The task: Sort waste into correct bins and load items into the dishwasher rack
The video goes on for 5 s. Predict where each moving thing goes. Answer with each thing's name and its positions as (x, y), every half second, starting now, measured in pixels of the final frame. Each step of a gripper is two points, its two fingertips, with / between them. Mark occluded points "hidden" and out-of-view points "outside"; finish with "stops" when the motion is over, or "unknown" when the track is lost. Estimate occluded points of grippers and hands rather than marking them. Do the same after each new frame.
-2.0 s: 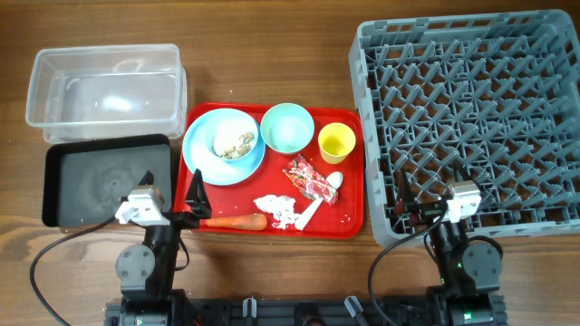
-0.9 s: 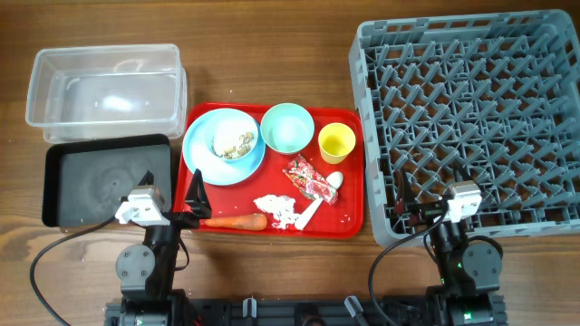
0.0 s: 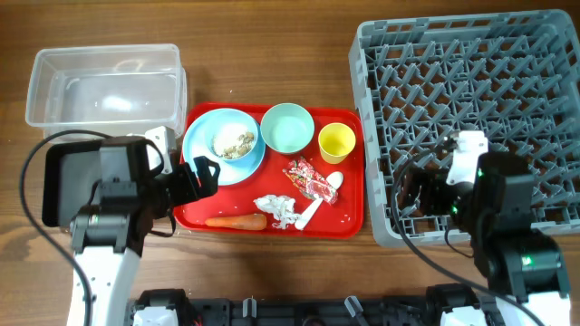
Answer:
crumpled white napkin: (277, 210) (277, 210) (278, 202) (242, 151) (163, 122) (145, 117) stops
red snack wrapper: (310, 180) (310, 180) (310, 180) (310, 180) (310, 180) (310, 180) (310, 180) (318, 186) (320, 187) (318, 187) hidden
robot's left gripper: (178, 180)/(218, 169) (234, 181)/(273, 181) (274, 204)/(275, 204) (199, 120)/(199, 120) (108, 92)/(137, 75) (252, 146)/(280, 140) (294, 181)/(325, 172) (304, 186)/(316, 183) (306, 188)/(306, 188) (300, 180)/(318, 175) (318, 196)/(336, 193)

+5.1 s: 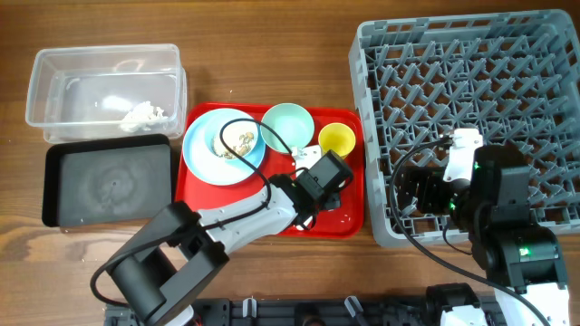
yellow cup: (336, 143) (336, 143) (336, 143) (335, 143) (327, 139) (319, 135) (336, 133) (339, 135) (402, 130) (510, 141) (535, 166)
robot's left gripper: (322, 195)/(330, 194) (299, 180)/(299, 180) (126, 89)/(126, 89) (171, 85)/(186, 76) (314, 137)/(331, 139) (302, 134)/(302, 134) (319, 131)/(319, 131) (326, 135)/(326, 135) (263, 156)/(284, 150) (213, 145)/(241, 140) (212, 147)/(241, 141)
robot's right gripper: (397, 169)/(444, 168) (397, 169)/(444, 168) (397, 170)/(444, 168) (396, 169)/(443, 169) (394, 172)/(440, 172) (402, 159)/(449, 163) (340, 158)/(358, 125) (343, 152)/(352, 130) (372, 151)/(396, 147) (528, 150)/(557, 172) (524, 147)/(558, 180)

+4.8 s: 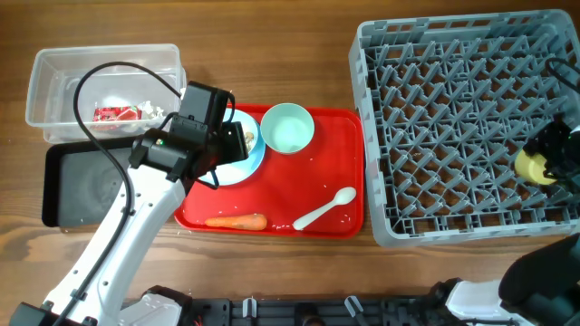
yellow cup: (535, 166) hidden (533, 177) (533, 177) hidden hidden hidden (533, 177) stops
mint green bowl: (287, 129) (287, 129) (287, 129) (305, 123) (445, 42) (514, 62) (555, 74) hidden (501, 91) stops
robot's left gripper: (212, 146)/(241, 141) (209, 147)/(244, 141) (166, 168)/(209, 147) (167, 168)/(209, 147) (167, 167)/(210, 145) (168, 159)/(210, 137) (168, 159)/(210, 137) (170, 155)/(212, 133) (240, 139)/(263, 138) (251, 152)/(253, 152) (227, 152)/(227, 152)
robot's right gripper: (529, 153)/(557, 179) (473, 117)/(497, 135) (295, 115)/(326, 108) (322, 134)/(322, 134) (536, 25)/(537, 25) outside (518, 98)/(527, 99) (374, 112)/(399, 108) (365, 128)/(396, 122) (366, 130)/(397, 125) (368, 134)/(398, 128)

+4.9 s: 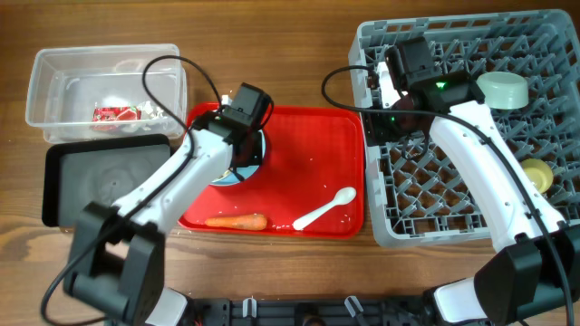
small light blue bowl: (237, 143) (195, 150) (154, 156) (121, 160) (162, 148) (230, 142) (289, 158) (303, 167) (303, 168) (405, 50) (443, 50)
robot's left gripper: (238, 155)/(238, 155) (140, 148)/(141, 148) (132, 146)/(132, 146) (112, 146)/(112, 146) (109, 143)/(109, 143) (244, 133)/(244, 133) (309, 168)/(329, 175) (180, 171)/(213, 159) (178, 172)/(212, 159) (178, 172)/(212, 159) (177, 166)/(212, 153)
robot's right gripper: (368, 133)/(398, 128) (402, 124)/(434, 123) (402, 124)/(434, 123) (402, 125)/(434, 123) (402, 125)/(434, 124) (413, 130)/(446, 133) (420, 132)/(459, 138) (326, 147)/(355, 137) (327, 166)/(327, 166) (462, 48)/(462, 48) (524, 39)/(524, 39)

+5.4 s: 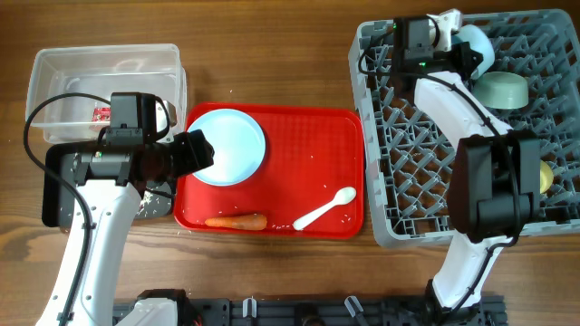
small light blue bowl: (474, 51) (454, 68) (452, 69) (452, 69) (453, 69) (454, 67) (456, 66) (456, 66) stops
light blue plate: (224, 147) (224, 147) (224, 147) (245, 149) (273, 151) hidden hidden (420, 79) stops
robot's left gripper: (177, 165)/(212, 151) (176, 169)/(214, 155) (123, 199)/(159, 166) (123, 199)/(159, 166) (123, 199)/(159, 166) (123, 199)/(159, 166) (123, 199)/(159, 166) (127, 197)/(162, 164) stops
robot's right gripper: (475, 60)/(479, 59) (395, 67)/(437, 56) (248, 146)/(273, 138) (306, 151)/(315, 151) (314, 145)/(315, 145) (482, 68)/(483, 68) (437, 88)/(447, 88) (338, 155)/(373, 151) (316, 181)/(351, 206) (321, 168)/(351, 195) (320, 173)/(356, 196)

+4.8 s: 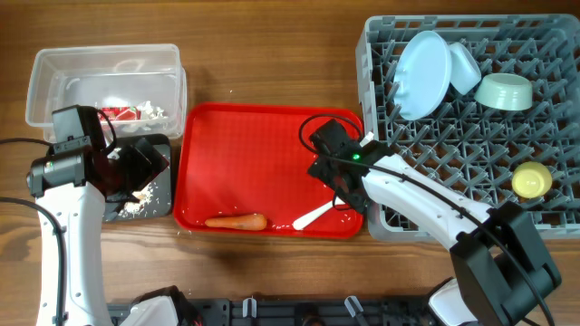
white plastic spoon: (325, 208) (325, 208) (324, 207) (320, 202) (320, 201) (323, 194) (369, 161) (382, 185) stops
robot's left gripper: (127, 197)/(162, 163) (127, 197)/(162, 163) (127, 197)/(162, 164) (128, 197)/(162, 164) (127, 197)/(162, 164) (128, 197)/(163, 164) (128, 198)/(163, 164) (140, 198)/(173, 164) (228, 208)/(258, 171) (232, 230)/(256, 194) (232, 216)/(249, 190)
robot's right gripper: (322, 173)/(356, 198) (313, 182)/(351, 201) (317, 189)/(338, 203) (319, 183)/(337, 196) (322, 177)/(336, 186) (328, 182)/(330, 183) (408, 109)/(410, 109) (380, 123)/(410, 121) (417, 129)/(456, 136) stops

